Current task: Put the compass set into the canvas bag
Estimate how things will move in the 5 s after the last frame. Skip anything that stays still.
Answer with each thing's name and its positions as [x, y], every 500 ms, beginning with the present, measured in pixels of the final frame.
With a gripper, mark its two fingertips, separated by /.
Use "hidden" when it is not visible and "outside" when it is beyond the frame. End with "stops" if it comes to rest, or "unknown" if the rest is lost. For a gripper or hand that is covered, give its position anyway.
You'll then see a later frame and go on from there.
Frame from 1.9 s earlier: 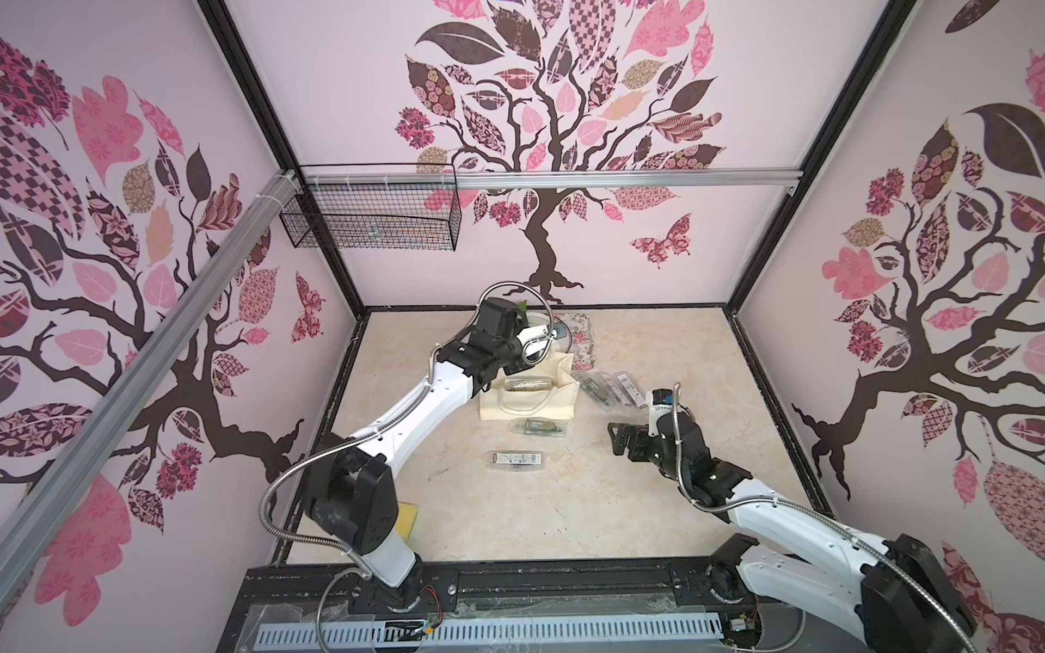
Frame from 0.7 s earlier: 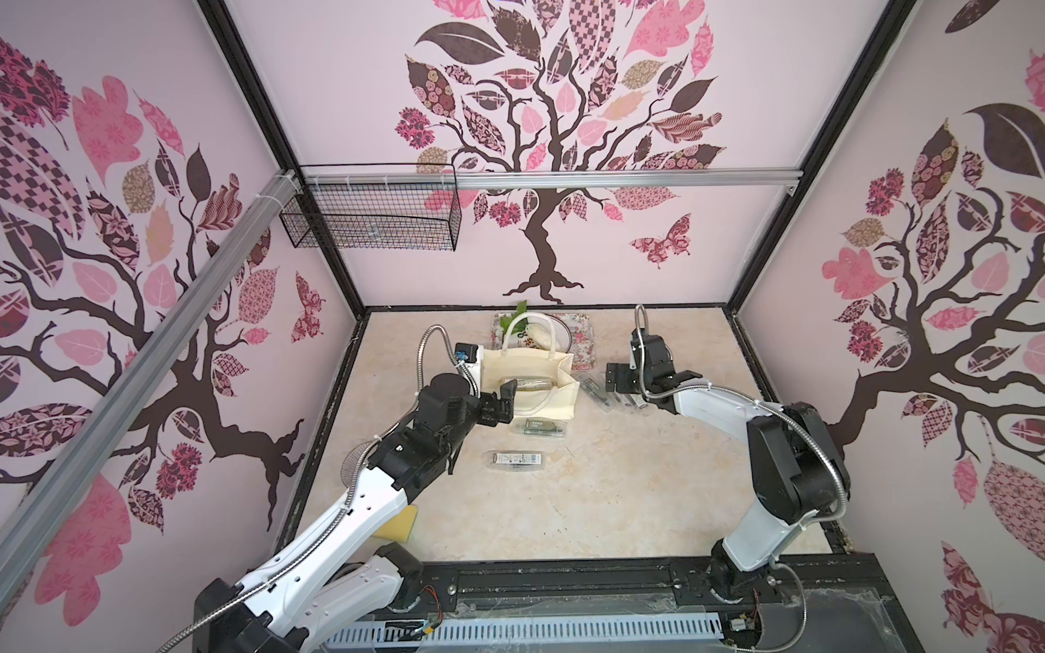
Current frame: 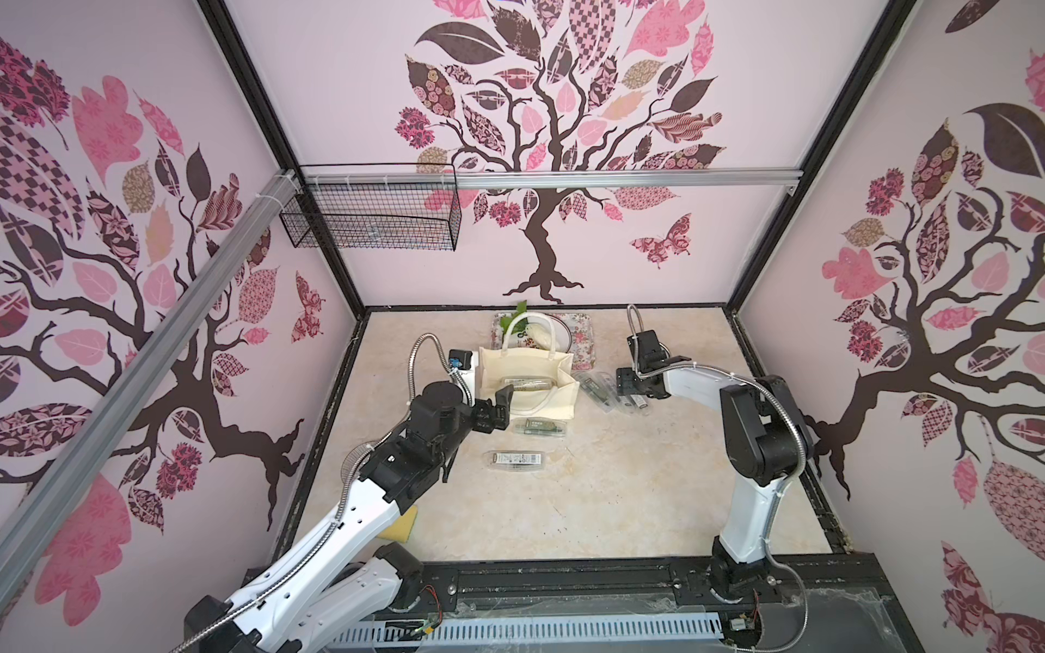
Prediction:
clear compass set case: [630, 389] [630, 389] [632, 389] [637, 374] [604, 352] [552, 346] [526, 353] [524, 369] [522, 380] [521, 387] hidden
right gripper: [617, 371]/[619, 393] [621, 377]/[622, 400] [622, 379]/[624, 398] [627, 367]/[629, 384] [599, 357]/[605, 370] [551, 359]/[559, 366] [524, 366]/[532, 372] [522, 379]/[531, 384] [521, 385]/[529, 392] [518, 390]/[537, 402] [522, 380]/[547, 397]

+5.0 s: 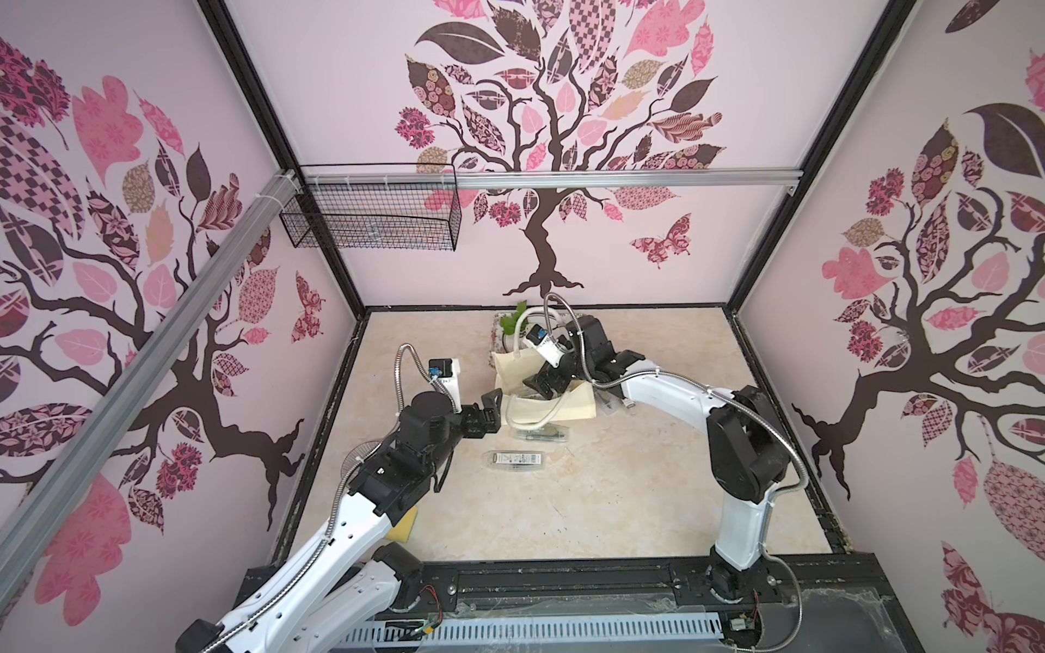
cream canvas bag: [540, 385] [556, 391] [572, 397] [581, 400] [581, 400] [581, 400] [576, 395] [568, 391] [559, 386] stops
left gripper: [501, 389]/[500, 421] [506, 389]/[504, 419] [510, 389]/[508, 416] [521, 383]/[519, 408] [543, 369]/[540, 392] [547, 371]/[542, 390] [535, 371]/[531, 390] [527, 367]/[524, 387] [527, 364]/[524, 385] [527, 365]/[524, 385] [519, 367]/[515, 386]
right gripper: [522, 380]/[547, 397] [538, 384]/[560, 402] [554, 387]/[572, 408] [563, 388]/[580, 411] [562, 386]/[580, 410] [558, 385]/[580, 411] [572, 354]/[556, 376] [563, 350]/[546, 372] [551, 351]/[536, 365] [538, 349]/[529, 364] [546, 341]/[543, 352]

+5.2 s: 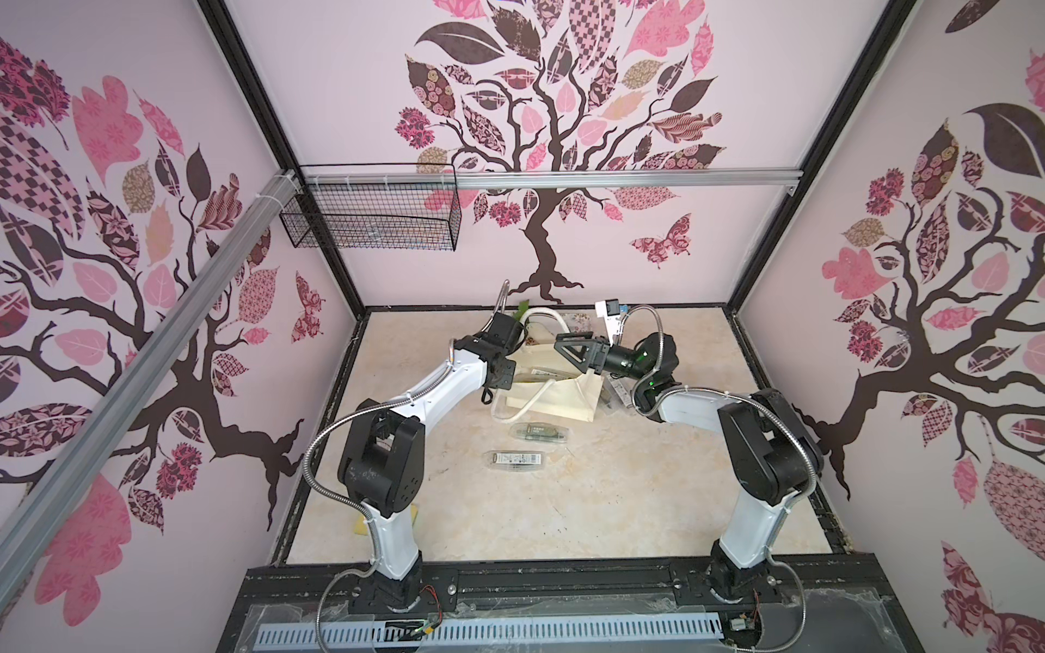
right gripper: [555, 336]/[555, 344] [562, 335]/[562, 342] [555, 334]/[551, 345] [545, 333]/[538, 352] [543, 332]/[538, 355] [545, 329]/[541, 356] [550, 323]/[546, 350] [541, 328]/[537, 353] [529, 337]/[524, 360] stops

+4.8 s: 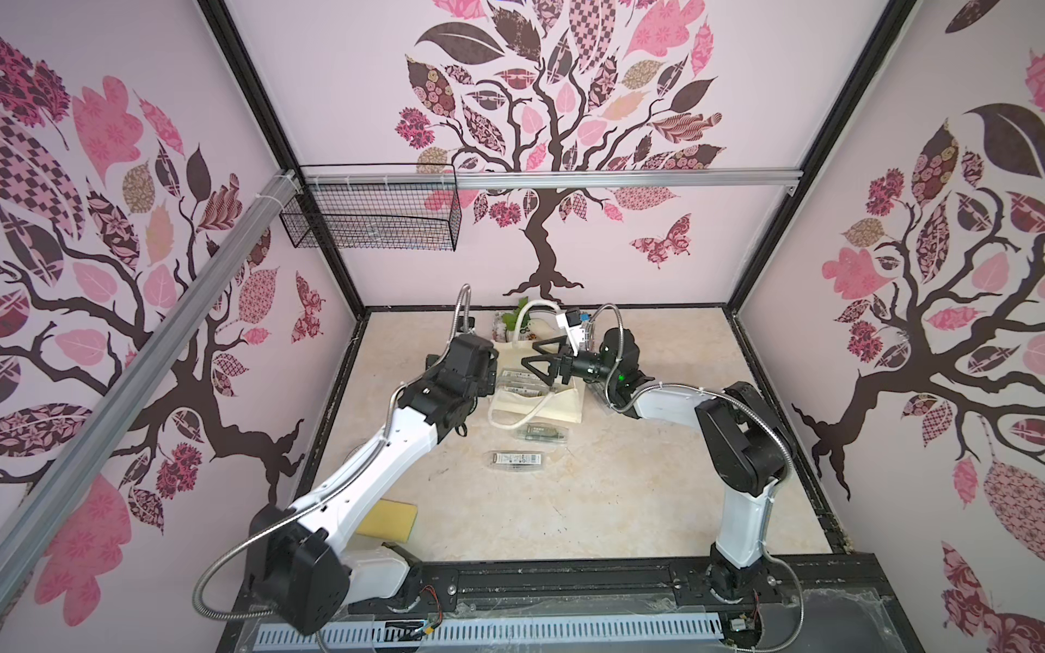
cream canvas bag: [536, 384] [536, 384] [534, 383] [532, 383] [531, 382] [532, 380] [534, 379] [549, 373] [560, 370] stops
clear compass set case: [521, 382] [521, 382] [521, 382] [521, 382] [521, 382] [522, 380] [522, 377] [541, 371] [553, 367] stops
greenish clear compass set case: [521, 390] [521, 390] [521, 391] [521, 391] [521, 392] [522, 392] [522, 392] [539, 383] [550, 377] stops
left gripper: [495, 358]/[491, 387] [529, 398]/[555, 408] [543, 397]/[570, 406] [557, 395]/[586, 404] [572, 393]/[601, 402] [574, 394]/[599, 402] [576, 395]/[598, 402] [558, 395]/[587, 402] [548, 391]/[584, 402] [566, 378]/[603, 404] [566, 385]/[601, 408]
right gripper: [532, 343]/[521, 361] [532, 344]/[521, 359] [533, 347]/[521, 361] [534, 349]/[522, 364] [536, 351]/[522, 366] [537, 348]/[528, 358] [539, 344]/[534, 351] [553, 334]/[551, 340] [564, 329]/[564, 335] [562, 340]/[560, 348] [562, 341]/[560, 349]

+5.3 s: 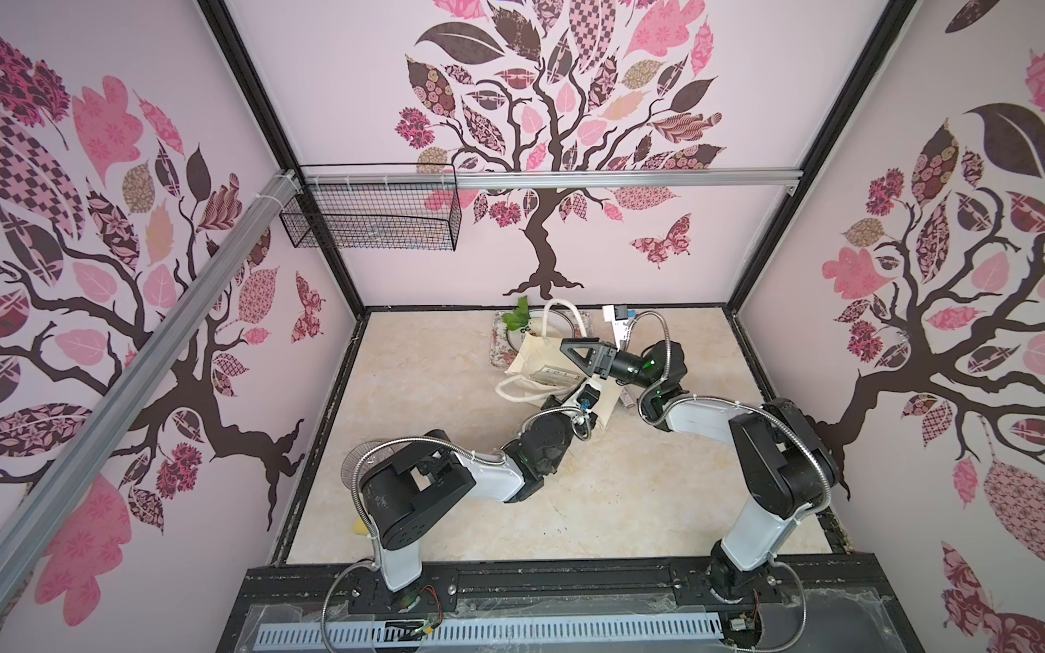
clear compass set case: [555, 374] [551, 373] [546, 377] [542, 384] stops
greenish clear compass set case: [550, 380] [547, 378] [540, 383] [532, 392] [527, 385] [524, 380] hidden hidden [527, 387] stops
left gripper: [555, 393]/[594, 415] [550, 392]/[584, 414] [546, 399]/[574, 421] [544, 408]/[565, 434] [547, 396]/[575, 417] [545, 383]/[580, 401] [529, 373]/[572, 393] [506, 373]/[552, 391] [484, 374]/[531, 386] stops
right gripper: [562, 340]/[560, 348] [552, 333]/[550, 339] [556, 320]/[555, 325] [575, 299]/[578, 309] [597, 311]/[582, 322] [620, 324]/[595, 333] [631, 339]/[620, 350] [624, 352]/[626, 377] [617, 363]/[616, 386] stops

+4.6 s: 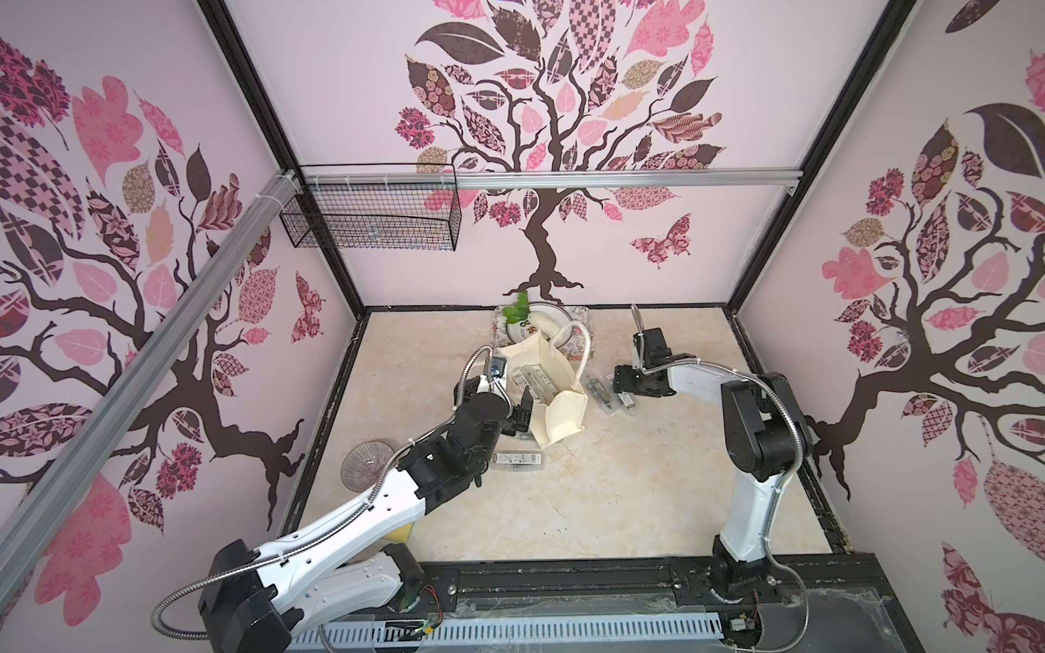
clear compass set case: [619, 392] [621, 392] [624, 392] [630, 389] [629, 331] [575, 342] [538, 357] [533, 368] [533, 373] [538, 375] [543, 377]
left gripper: [480, 377]/[527, 387] [477, 379]/[524, 388] [473, 380]/[521, 389] [469, 382]/[516, 390] [465, 380]/[514, 389] [459, 383]/[508, 389] [456, 386]/[505, 389] [459, 390]/[508, 393] [459, 392]/[508, 395] [464, 395]/[509, 399] [477, 400]/[512, 407]
right gripper: [616, 367]/[614, 390] [616, 372]/[616, 394] [617, 377]/[617, 398] [622, 379]/[622, 395] [621, 338]/[625, 351] [568, 354]/[575, 365] [536, 368]/[543, 378] [536, 369]/[542, 380] [534, 369]/[544, 383] [542, 369]/[554, 389] [577, 364]/[590, 390]

